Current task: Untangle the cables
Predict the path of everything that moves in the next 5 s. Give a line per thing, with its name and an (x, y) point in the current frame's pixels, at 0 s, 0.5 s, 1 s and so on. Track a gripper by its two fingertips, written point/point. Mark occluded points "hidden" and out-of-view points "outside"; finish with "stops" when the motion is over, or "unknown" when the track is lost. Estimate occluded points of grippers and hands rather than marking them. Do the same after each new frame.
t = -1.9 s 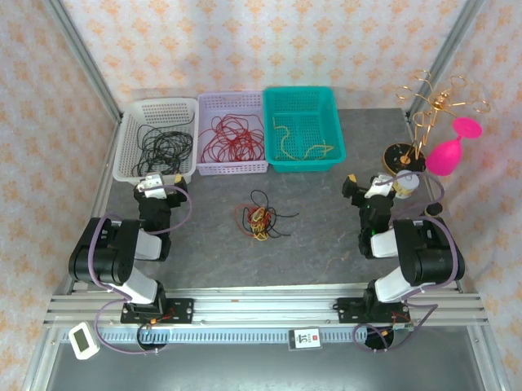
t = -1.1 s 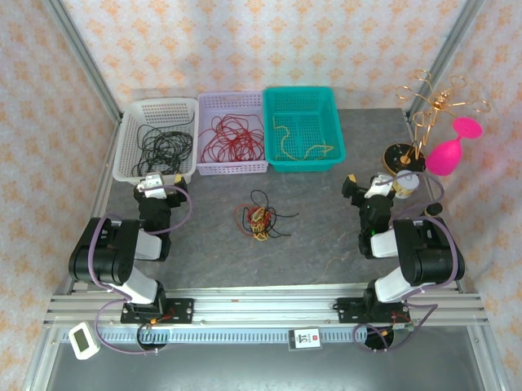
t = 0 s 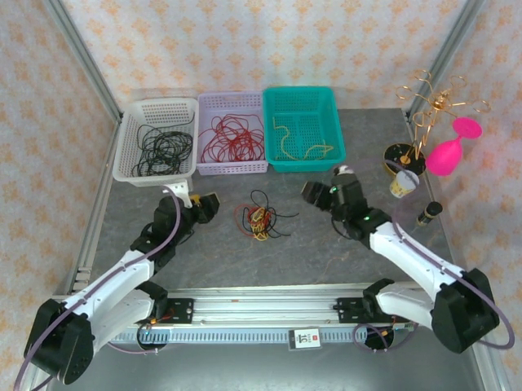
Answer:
black cable: (268, 213) (268, 213) (266, 213) (268, 207) (269, 207) (267, 209) (263, 207) (255, 198) (254, 180) (253, 166) (251, 161)
black cable: (264, 215) (264, 215) (266, 214) (279, 219) (285, 222) (285, 222) (283, 221) (275, 219) (275, 213) (274, 206) (270, 202)
red cable: (253, 220) (253, 220) (253, 220) (262, 216) (266, 217) (266, 217) (263, 216) (252, 209) (254, 194) (256, 189) (257, 200)
yellow cable: (259, 224) (259, 224) (259, 224) (264, 223) (266, 224) (266, 224) (263, 223) (254, 217) (255, 201) (256, 193) (255, 200)
robot's left gripper: (198, 196)/(214, 194) (211, 210)/(225, 209) (213, 211)/(227, 211) (224, 195)/(239, 200) (251, 173)/(260, 181) (265, 175)/(273, 186) (262, 166)/(262, 167) (260, 159)/(260, 159) (265, 146)/(265, 146) (252, 113)/(252, 113) (251, 117)/(251, 117)
robot's right gripper: (309, 187)/(326, 194) (294, 210)/(305, 216) (295, 212)/(296, 212) (295, 173)/(295, 173) (282, 163)/(282, 163) (270, 171)/(270, 171) (279, 163)/(292, 156) (254, 194)/(258, 188) (241, 194)/(243, 192) (256, 200)/(256, 200) (268, 209)/(273, 205)

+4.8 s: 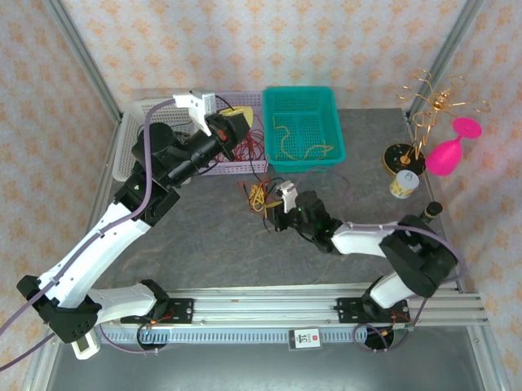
black cable: (251, 161) (250, 161) (249, 161) (239, 150) (223, 134) (207, 130) (191, 135) (175, 140) (171, 146) (167, 151) (166, 152)
black cable: (272, 200) (269, 205) (265, 210) (262, 214) (257, 217) stops
red cable: (256, 196) (257, 205) (258, 214) (258, 220) (257, 224) (256, 225) (256, 224) stops
yellow cable: (257, 197) (253, 204) (249, 210) (249, 217) (251, 225) stops
robot's left gripper: (249, 109)/(250, 109) (257, 132)/(257, 132) (255, 128)/(256, 128) (234, 71)/(234, 71) (205, 39)/(206, 39) (167, 42)/(167, 42) (126, 40)/(126, 40) (151, 93)/(151, 93) (165, 123)/(165, 123) (160, 132)/(169, 121) (161, 133)/(175, 118)
robot's right gripper: (266, 208)/(267, 207) (258, 190)/(269, 177) (237, 184)/(242, 178) (246, 199)/(250, 196) (249, 204)/(257, 199) (249, 191)/(260, 184) (257, 202)/(268, 195) (260, 202)/(270, 196) (261, 206)/(272, 200) stops

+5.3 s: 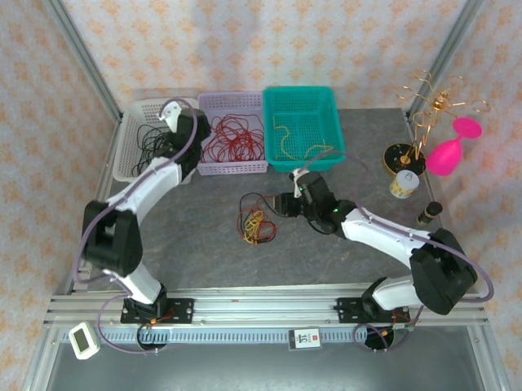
black cable: (257, 217) (257, 217) (257, 217) (258, 217) (268, 215) (271, 219) (272, 222) (272, 223) (272, 225) (266, 223) (268, 221)
red cable: (256, 220) (256, 220) (256, 220) (257, 218) (267, 207) (272, 208) (273, 209) (270, 205) (263, 198) (245, 172) (226, 141)
yellow cable: (253, 226) (253, 226) (253, 226) (254, 225) (262, 223) (264, 228) (264, 231) (264, 231) (264, 231) (256, 218) (255, 212)
robot's left gripper: (176, 130)/(194, 118) (208, 201)/(223, 199) (212, 208)/(225, 206) (216, 207)/(228, 207) (236, 189)/(244, 193) (228, 165)/(241, 171) (236, 171)/(248, 182) (238, 169)/(238, 170) (228, 152)/(228, 152) (215, 110)/(216, 110) (195, 66)/(195, 66)
robot's right gripper: (277, 200)/(289, 198) (264, 223)/(274, 217) (255, 225)/(261, 218) (261, 207)/(261, 207) (257, 179)/(257, 179) (253, 186)/(253, 186) (252, 184)/(252, 184) (253, 187)/(253, 184) (239, 179)/(244, 173) (237, 191)/(243, 188) (238, 196)/(244, 194)

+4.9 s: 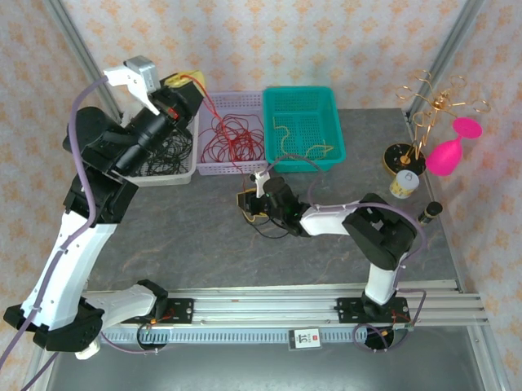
red cable: (229, 145) (214, 124) (190, 112) (192, 116) (196, 117) (198, 119) (195, 123) (192, 128) (190, 131) stops
yellow cable: (254, 213) (256, 211) (258, 213) (263, 217) stops
robot's left gripper: (199, 73)/(199, 73) (165, 30)/(166, 31) outside outside outside outside (132, 14)/(132, 14) (146, 42)/(146, 42) (126, 26)/(126, 26) (129, 29)/(129, 29) (144, 43)/(145, 43)
robot's right gripper: (239, 195)/(244, 193) (240, 197)/(247, 196) (244, 199)/(252, 200) (253, 199)/(263, 202) (253, 196)/(267, 190) (235, 187)/(243, 179) (251, 166)/(251, 166) (238, 177)/(248, 163) (239, 204)/(244, 195) (247, 179)/(247, 179) (251, 153)/(256, 150)

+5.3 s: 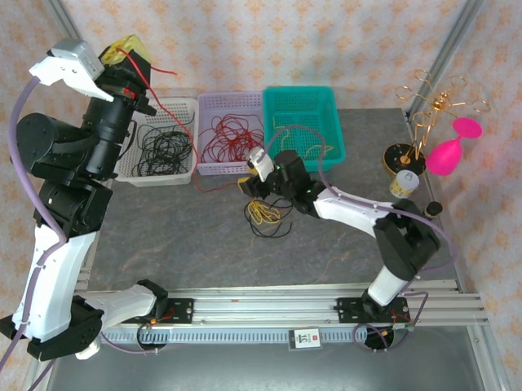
black cable: (268, 219) (268, 219) (266, 207) (271, 193) (272, 199) (269, 205) (269, 207) (271, 215) (272, 218) (272, 215) (273, 212)
red cable: (188, 134) (187, 134) (187, 142) (197, 152) (222, 188) (236, 199) (242, 191) (238, 204) (236, 219) stops
yellow cable: (263, 213) (264, 214) (262, 199) (268, 177) (274, 191) (268, 201) (266, 204) (265, 222) (266, 232) stops
robot's left gripper: (134, 38)/(134, 38) (123, 33)/(124, 33) (129, 38)/(129, 38) (149, 69)/(149, 70) (197, 144)/(200, 145) (228, 170)/(239, 177) (239, 163)/(242, 165) (229, 155)/(229, 155) (196, 118)/(202, 120) (230, 204)/(246, 214) (237, 216)/(253, 229)
robot's right gripper: (240, 181)/(249, 171) (243, 194)/(249, 188) (249, 181)/(249, 181) (263, 135)/(263, 135) (264, 158)/(264, 158) (257, 171)/(257, 171) (254, 176)/(254, 176) (256, 183)/(259, 179) (251, 198)/(257, 193) (267, 202)/(276, 198) (277, 223)/(285, 219)

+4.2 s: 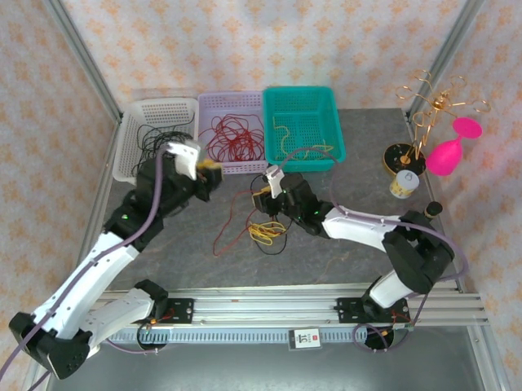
black cable: (272, 217) (273, 214) (273, 210) (274, 206) (275, 200) (275, 195) (274, 200) (273, 204) stops
red cable: (237, 222) (239, 220) (240, 218) (241, 217) (243, 217) (241, 211) (225, 184) (209, 157) (192, 141) (179, 141) (185, 135)
yellow cable: (267, 232) (265, 232) (262, 231) (259, 225) (255, 211) (253, 201) (260, 211) (268, 220) (270, 220) (275, 218) (275, 216)
robot's left gripper: (212, 162)/(221, 165) (234, 209)/(250, 221) (239, 221)/(249, 228) (243, 204)/(245, 205) (245, 194)/(246, 195) (247, 182)/(248, 183) (229, 124)/(231, 125) (180, 50)/(182, 50) outside outside (150, 13)/(152, 13)
robot's right gripper: (255, 196)/(262, 191) (275, 213)/(284, 209) (276, 224)/(285, 220) (261, 231)/(269, 221) (238, 205)/(247, 195) (247, 190)/(255, 187) (265, 209)/(272, 207) (272, 208)/(285, 206) (274, 211)/(290, 206) (225, 194)/(236, 178) (200, 191)/(203, 171)

